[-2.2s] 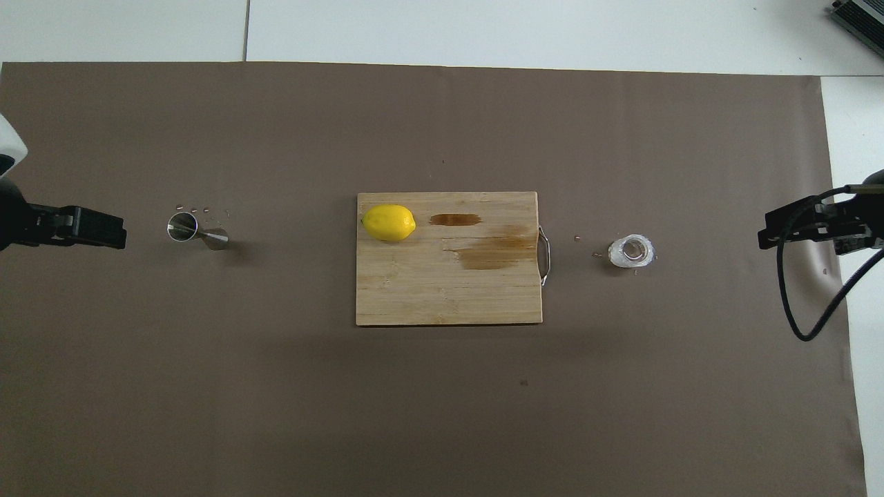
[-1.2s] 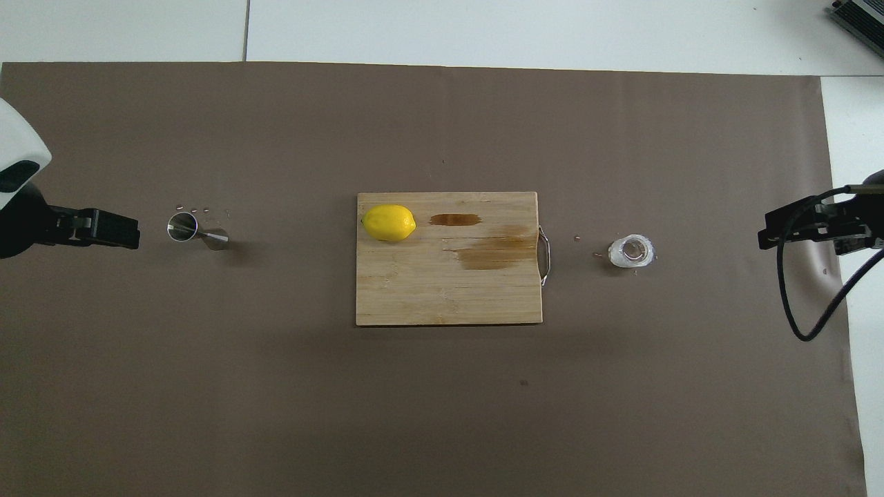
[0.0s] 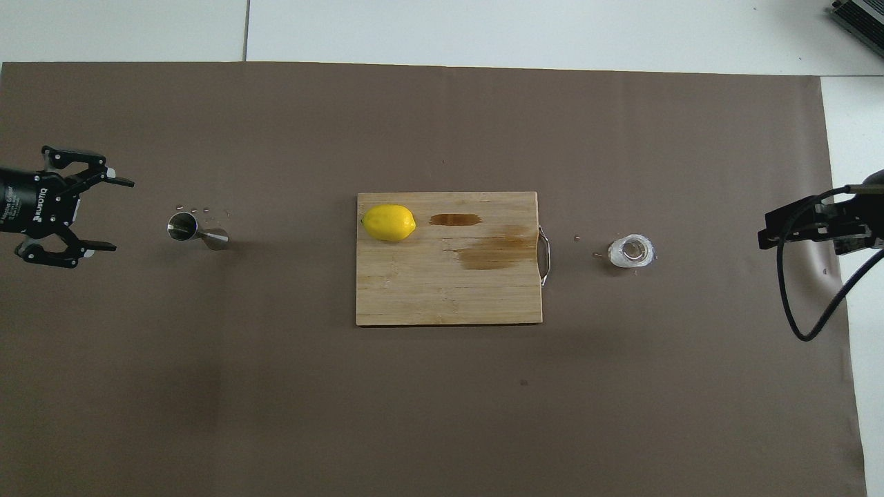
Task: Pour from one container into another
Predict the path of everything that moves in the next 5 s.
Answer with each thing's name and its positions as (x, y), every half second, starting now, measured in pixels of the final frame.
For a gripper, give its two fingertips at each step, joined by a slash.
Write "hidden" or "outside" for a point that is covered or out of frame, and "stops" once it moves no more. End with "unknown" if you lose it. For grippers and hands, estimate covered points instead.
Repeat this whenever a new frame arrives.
steel jigger: (196, 232) (196, 232) (196, 232) (196, 232) (196, 232) (196, 232) (196, 232) (197, 233) (197, 231) (209, 220) (249, 203)
robot's left gripper: (127, 184)/(113, 243) (155, 204)/(152, 259) (155, 199)/(165, 250) (169, 212)/(179, 261) (176, 208)/(187, 258) (178, 211)/(190, 261) (180, 208)/(193, 257) (182, 207)/(195, 254) (190, 216)/(198, 243) (192, 204)/(200, 232) (260, 179)/(267, 208)

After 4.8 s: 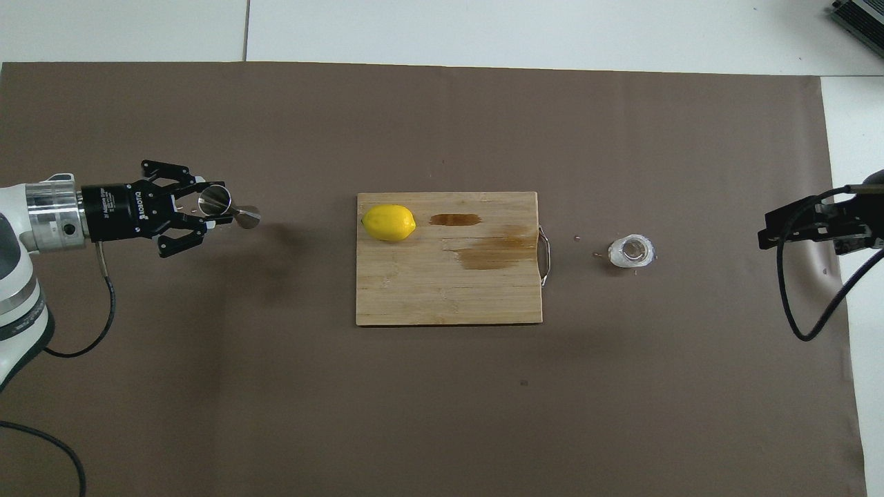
steel jigger: (228, 207) (270, 199) (408, 185) (479, 217) (494, 219) (500, 227) (495, 229) (490, 235) stops
robot's left gripper: (219, 188)/(226, 216) (309, 169)/(319, 197) (401, 163)/(421, 187) (471, 197)/(492, 219) (497, 207)/(518, 228) (494, 205)/(515, 226) (489, 210)/(510, 230) (485, 213)/(507, 235) (470, 205)/(508, 242) (483, 203)/(522, 244) (467, 165)/(500, 216)

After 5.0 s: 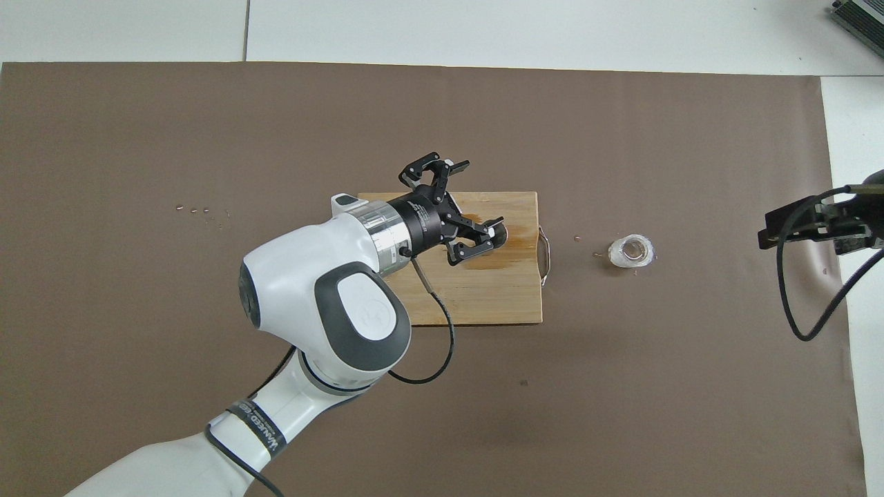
robot's left gripper: (465, 161)/(496, 214) (451, 168)/(458, 228) (416, 181)/(408, 238) (389, 191)/(370, 245) (374, 201)/(340, 247) (358, 201)/(311, 236) (332, 204)/(276, 226) (244, 191)/(181, 209) (166, 194)/(97, 207) (124, 205)/(46, 215) (106, 232)/(24, 234)

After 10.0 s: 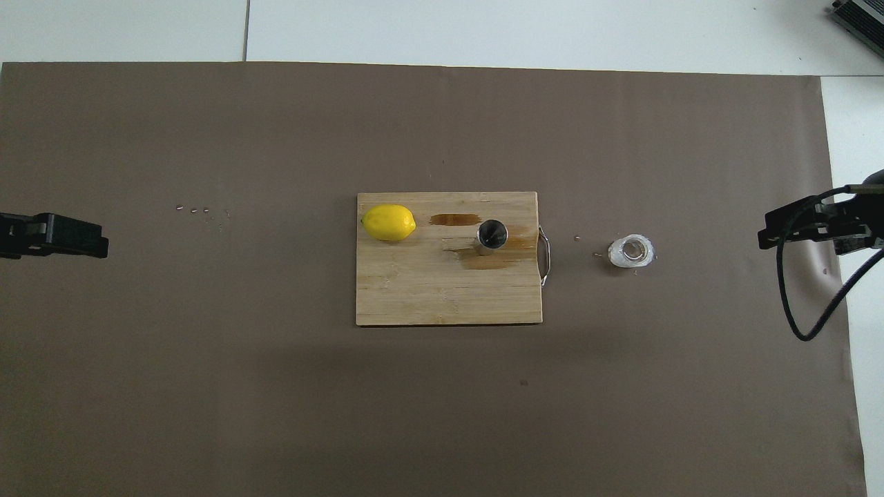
small clear glass: (631, 251) (631, 251) (631, 251) (631, 251) (631, 251) (631, 251) (631, 251) (631, 251) (631, 250) (625, 243) (607, 233)
robot's right gripper: (835, 246)/(764, 241) (835, 246)/(764, 241) (835, 251)/(764, 246) (840, 217)/(780, 246) (747, 211)/(722, 261) (680, 206)/(668, 254) (654, 220)/(646, 267) (629, 227)/(622, 271) (622, 229)/(616, 266) (618, 236)/(614, 260) (595, 221)/(591, 246)

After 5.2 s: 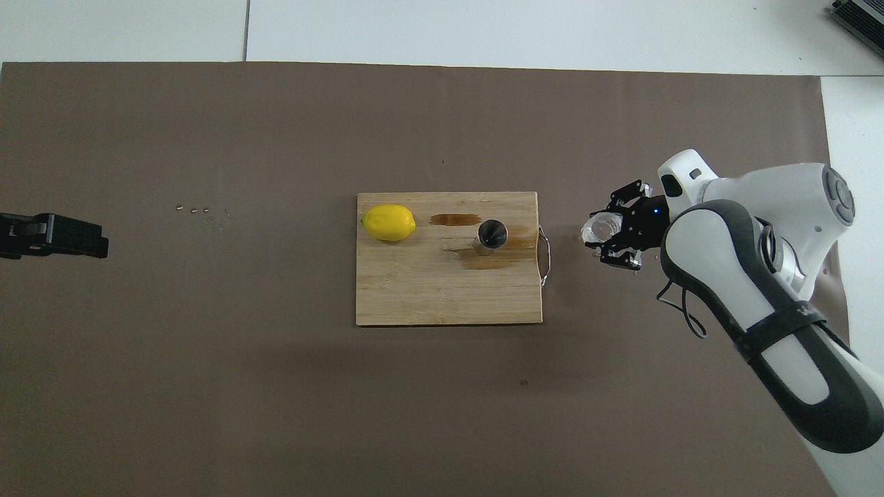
small clear glass: (601, 229) (549, 219) (518, 227) (513, 230) stops
robot's right gripper: (583, 211)/(578, 237) (546, 202)/(539, 231) (521, 214)/(516, 243) (518, 217)/(514, 246) (513, 214)/(509, 243) stops

